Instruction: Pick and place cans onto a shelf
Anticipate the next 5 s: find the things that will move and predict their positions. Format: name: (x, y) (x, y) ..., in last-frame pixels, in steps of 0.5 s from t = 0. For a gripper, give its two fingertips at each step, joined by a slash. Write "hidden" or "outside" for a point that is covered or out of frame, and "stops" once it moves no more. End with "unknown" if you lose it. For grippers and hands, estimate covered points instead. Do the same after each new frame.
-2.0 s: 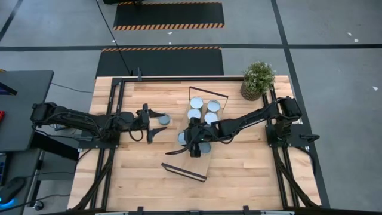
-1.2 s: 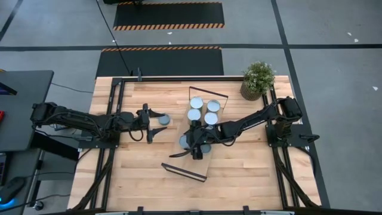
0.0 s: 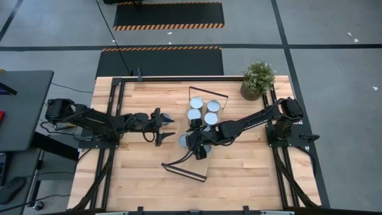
robot's left gripper: (174, 122)/(175, 133) (180, 124)/(180, 135) (180, 125)/(180, 136) (179, 126)/(180, 137) (179, 127)/(179, 138) (179, 129)/(178, 140) (180, 126)/(180, 137) stops
robot's right gripper: (189, 146)/(187, 132) (192, 146)/(189, 132) (192, 141)/(190, 127) (193, 135)/(192, 122) (193, 137)/(192, 123) (194, 136)/(192, 123) (193, 140)/(191, 127) (193, 144)/(191, 130) (202, 147)/(200, 133) (214, 154)/(213, 140) (210, 152)/(211, 139)

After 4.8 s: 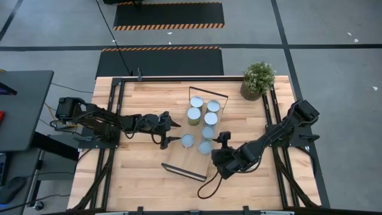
robot's right gripper: (212, 153)/(213, 140) (206, 153)/(206, 139) (203, 157)/(204, 142) (207, 153)/(208, 140) (208, 161)/(207, 147) (204, 160)/(202, 146) (203, 162)/(200, 148) (208, 166)/(203, 152) (210, 157)/(207, 144) (211, 152)/(210, 139) (210, 163)/(206, 149)

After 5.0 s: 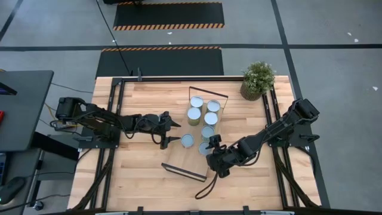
robot's right gripper: (210, 163)/(206, 149) (207, 158)/(205, 147) (204, 157)/(204, 150) (205, 156)/(204, 150) (206, 158)/(205, 157) (206, 158)/(206, 158) (207, 157)/(205, 154) (211, 152)/(209, 148) (211, 153)/(210, 149) (201, 155)/(201, 150) (199, 157)/(199, 149)

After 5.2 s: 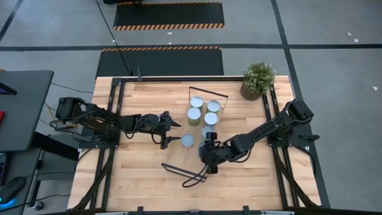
robot's right gripper: (200, 157)/(200, 149) (200, 156)/(200, 152) (207, 162)/(206, 161) (208, 158)/(206, 155) (210, 156)/(207, 152) (210, 152)/(208, 147) (211, 145)/(209, 141) (210, 151)/(208, 147) (209, 148)/(208, 143) stops

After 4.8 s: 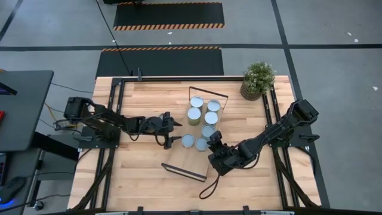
short teal can: (164, 120) (164, 120) (164, 120) (165, 120) (165, 119) (166, 119) (168, 118) (169, 127) (171, 145) (174, 152) (175, 154)
robot's left gripper: (182, 126)/(183, 137) (183, 125)/(184, 136) (170, 114)/(173, 124) (163, 113)/(168, 123) (155, 114)/(162, 126) (162, 112)/(168, 124) (168, 112)/(171, 123) (169, 118)/(171, 129) (174, 140)/(172, 152) (177, 148)/(174, 160) (178, 147)/(176, 160)
robot's right gripper: (209, 147)/(208, 143) (210, 147)/(208, 143) (215, 149)/(215, 144) (223, 147)/(223, 141) stops

